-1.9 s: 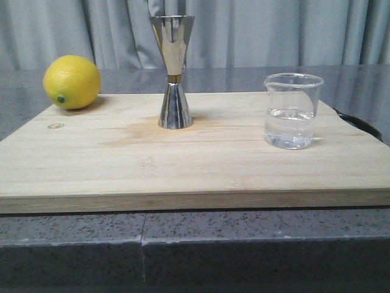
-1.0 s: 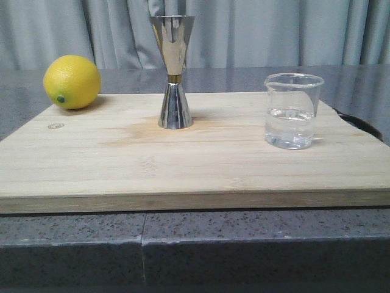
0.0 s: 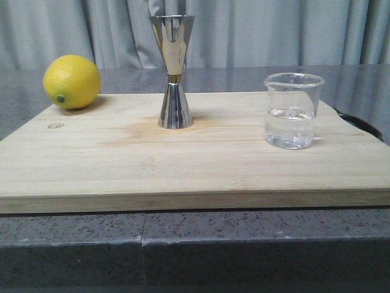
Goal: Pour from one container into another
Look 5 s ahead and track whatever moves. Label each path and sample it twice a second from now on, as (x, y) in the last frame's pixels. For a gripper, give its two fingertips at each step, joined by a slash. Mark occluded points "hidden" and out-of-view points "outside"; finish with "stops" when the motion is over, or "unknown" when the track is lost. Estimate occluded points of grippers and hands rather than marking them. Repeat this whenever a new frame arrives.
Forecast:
robot's left gripper: outside outside outside outside outside outside (33, 22)/(41, 15) (127, 66)/(138, 68) (189, 61)/(203, 65) (199, 61)/(208, 64) (202, 58)/(209, 60)

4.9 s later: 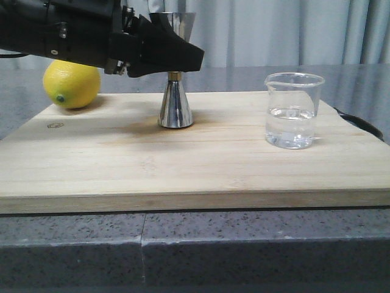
steel double-cone jigger: (174, 70) (183, 56) stops
small clear glass beaker: (292, 111) (292, 111) (292, 111) (292, 111) (292, 111) (290, 111) (288, 112) (297, 77) hidden hidden hidden
robot's left gripper: (201, 60)/(208, 62) (210, 44)/(215, 44) stops
robot's right gripper: outside outside (357, 2)/outside (311, 49)/(361, 36) (284, 89)/(338, 69) (251, 125)/(301, 106) (257, 124)/(288, 113) (273, 90)/(303, 83) outside outside outside

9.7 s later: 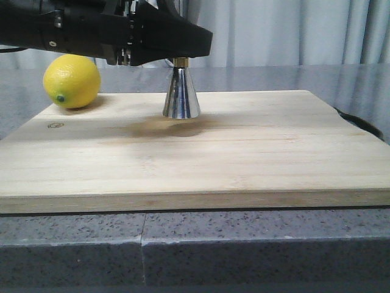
steel double-cone jigger: (180, 55) (180, 55) (180, 55) (180, 55) (180, 55) (180, 55) (180, 55) (180, 55) (180, 55) (179, 58) (176, 63)
small clear glass beaker: hidden hidden hidden (291, 48) (282, 76) (281, 80) stops
robot's left gripper: (211, 43)/(216, 43) (211, 43)/(216, 43) (211, 43)/(216, 43) (211, 43)/(216, 43) (211, 43)/(216, 43) (211, 43)/(216, 43) (211, 43)/(216, 43) (211, 43)/(216, 43) (211, 43)/(216, 43) (209, 47)/(214, 47) (205, 53)/(211, 56)
robot's right gripper: outside outside (302, 19)/(329, 15) (275, 63)/(299, 58) (264, 95)/(286, 88) (262, 96)/(297, 85) (325, 87)/(376, 73) outside outside stops

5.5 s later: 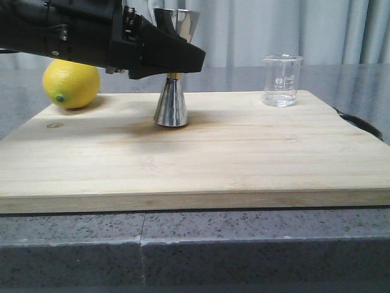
steel double-cone jigger: (174, 68) (177, 70) (180, 72) (177, 72) (171, 71) (168, 72) stops
robot's left gripper: (202, 58)/(208, 61) (203, 56)/(209, 60) (212, 64)/(217, 67) (202, 59)/(206, 62) (202, 62)/(206, 65) (201, 62)/(207, 65) (183, 64)/(193, 71) (79, 24)/(91, 30) outside stops

